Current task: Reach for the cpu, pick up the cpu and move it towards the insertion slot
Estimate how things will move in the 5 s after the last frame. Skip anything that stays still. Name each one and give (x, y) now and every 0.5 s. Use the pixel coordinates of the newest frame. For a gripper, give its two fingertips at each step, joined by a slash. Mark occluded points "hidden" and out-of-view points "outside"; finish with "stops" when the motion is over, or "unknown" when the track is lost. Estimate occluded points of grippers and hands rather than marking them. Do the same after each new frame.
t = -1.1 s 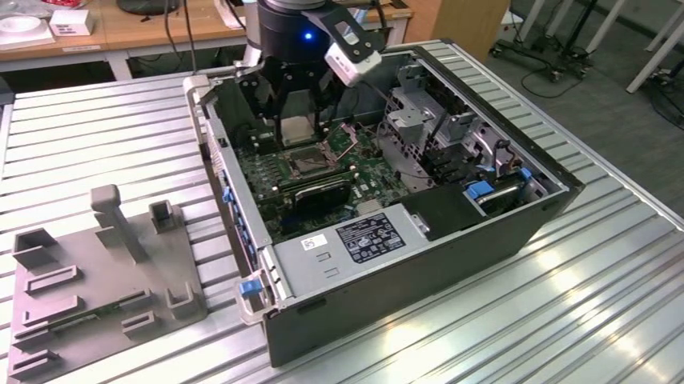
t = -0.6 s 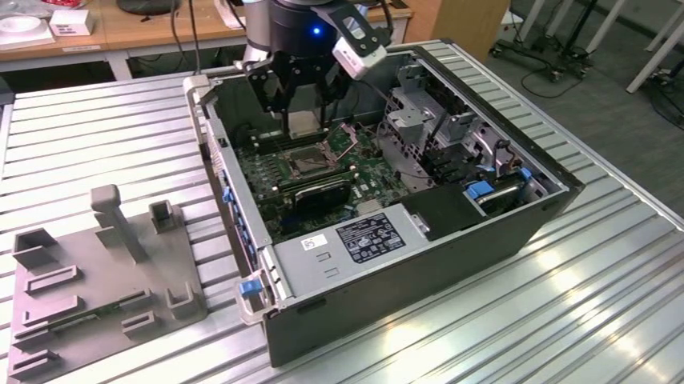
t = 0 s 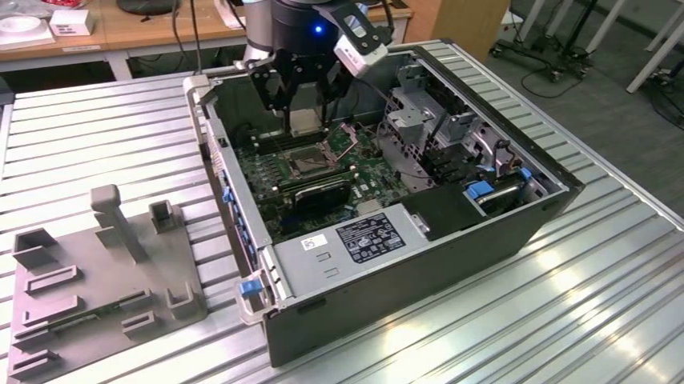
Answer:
square silver CPU: (306, 121) (308, 118) (312, 115) (314, 112) (317, 109) (320, 106) (320, 105) stops
gripper: (318, 122)/(289, 128) (323, 119)/(293, 125) (324, 117)/(295, 123) (326, 116)/(298, 121) (331, 111)/(303, 116) (331, 108)/(304, 113) stops

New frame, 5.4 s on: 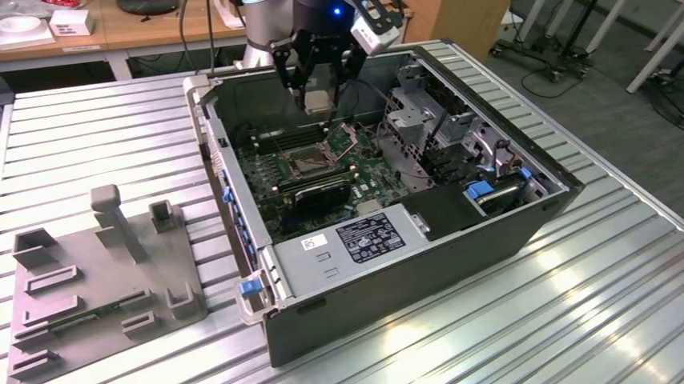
square silver CPU: (317, 100) (315, 97) (313, 95) (311, 92) (311, 91) (311, 91) (311, 91) (311, 88) (311, 86) stops
gripper: (330, 103)/(302, 108) (327, 100)/(300, 104) (325, 97)/(298, 102) (323, 95)/(296, 99) (323, 95)/(296, 99) (323, 95)/(296, 99) (323, 95)/(296, 99) (322, 93)/(295, 97) (323, 91)/(297, 95) (323, 88)/(296, 92) (322, 85)/(296, 89)

